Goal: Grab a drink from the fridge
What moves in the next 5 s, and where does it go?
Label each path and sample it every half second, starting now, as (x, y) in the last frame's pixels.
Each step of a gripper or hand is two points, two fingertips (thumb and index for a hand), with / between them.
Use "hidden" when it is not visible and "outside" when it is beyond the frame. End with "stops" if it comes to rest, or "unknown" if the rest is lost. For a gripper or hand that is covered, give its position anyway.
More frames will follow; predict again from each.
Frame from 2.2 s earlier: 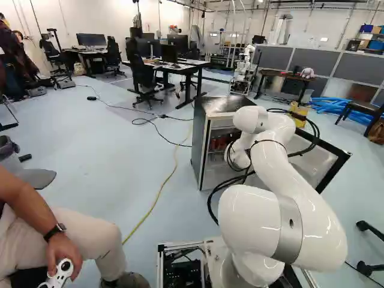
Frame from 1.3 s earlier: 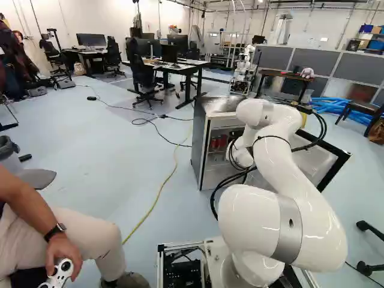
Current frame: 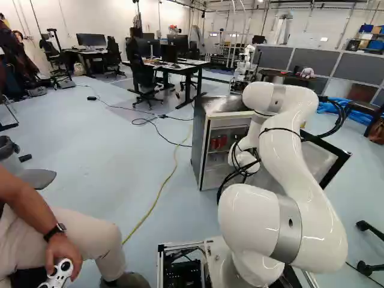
robot's right gripper: (232, 146)/(238, 147) (232, 149)/(239, 149) (233, 149)/(240, 150) (234, 150)/(242, 151) (234, 149)/(242, 150) (235, 144)/(243, 145) (237, 139)/(245, 140) (237, 134)/(245, 135) (237, 128)/(245, 129) (236, 123)/(245, 124) (236, 119)/(244, 120)

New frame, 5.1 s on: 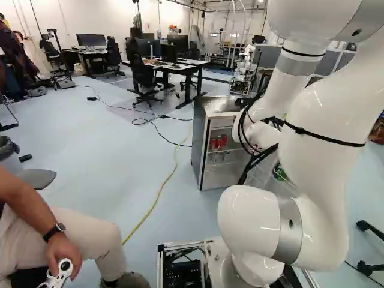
robot's right gripper: (236, 118)/(244, 119) (236, 115)/(244, 115) (235, 111)/(244, 111) (235, 107)/(243, 107) (235, 103)/(243, 102) (233, 101)/(241, 101) (232, 100)/(239, 99) (230, 99)/(238, 98) stops

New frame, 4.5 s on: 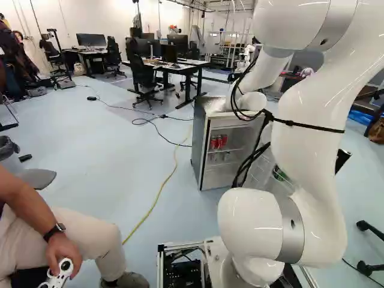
robot's right gripper: (230, 97)/(237, 97) (230, 96)/(238, 96) (231, 95)/(238, 95) (231, 95)/(238, 95) (231, 95)/(238, 95) (231, 97)/(238, 97) (230, 101)/(237, 101) (227, 101)/(240, 101) (224, 101)/(244, 102) (225, 103)/(246, 103) (227, 105)/(248, 106)

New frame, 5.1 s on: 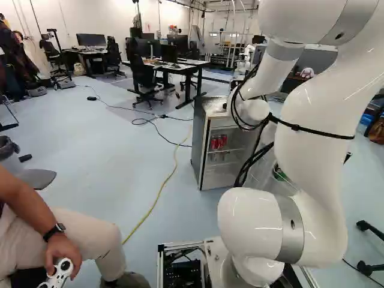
human hand: (50, 275)/(71, 280) (50, 276)/(71, 280) (50, 277)/(71, 280) (49, 278)/(71, 280) (49, 280)/(71, 280) stops
robot's right gripper: (227, 106)/(249, 107) (229, 106)/(253, 108) (232, 107)/(256, 109) (235, 109)/(260, 112) (241, 110)/(267, 114) (248, 110)/(274, 117) (256, 111)/(283, 118) (264, 111)/(292, 119) (270, 116)/(299, 125) (277, 120)/(306, 130) (286, 120)/(315, 131)

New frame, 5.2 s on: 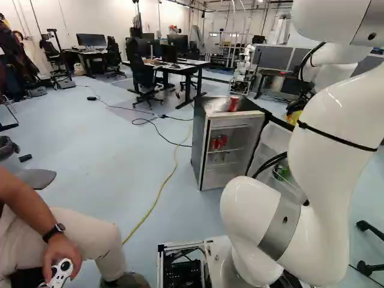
robot's right gripper: (289, 120)/(318, 131) (296, 120)/(326, 132) (302, 121)/(332, 133) (307, 122)/(336, 134) (312, 123)/(341, 136) (316, 125)/(345, 138) (317, 131)/(345, 144) (317, 136)/(345, 150) (315, 138)/(343, 152) (313, 140)/(341, 154) (312, 141)/(340, 156)

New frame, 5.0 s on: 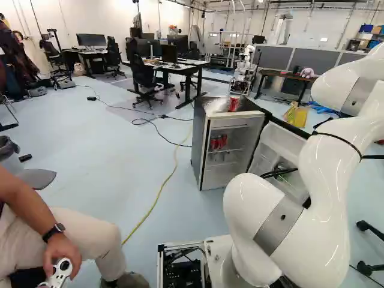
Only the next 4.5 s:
mini fridge door: (293, 166) (289, 167) (285, 168) (280, 168) (276, 169) (273, 169) (268, 169) (263, 169) (258, 169) (253, 169)
robot's right gripper: (312, 141)/(340, 156) (311, 143)/(340, 158) (309, 145)/(339, 161) (304, 146)/(334, 162) (299, 146)/(329, 162) (294, 147)/(324, 163) (288, 147)/(318, 163) (282, 148)/(311, 163) (276, 148)/(305, 163) (270, 148)/(298, 162)

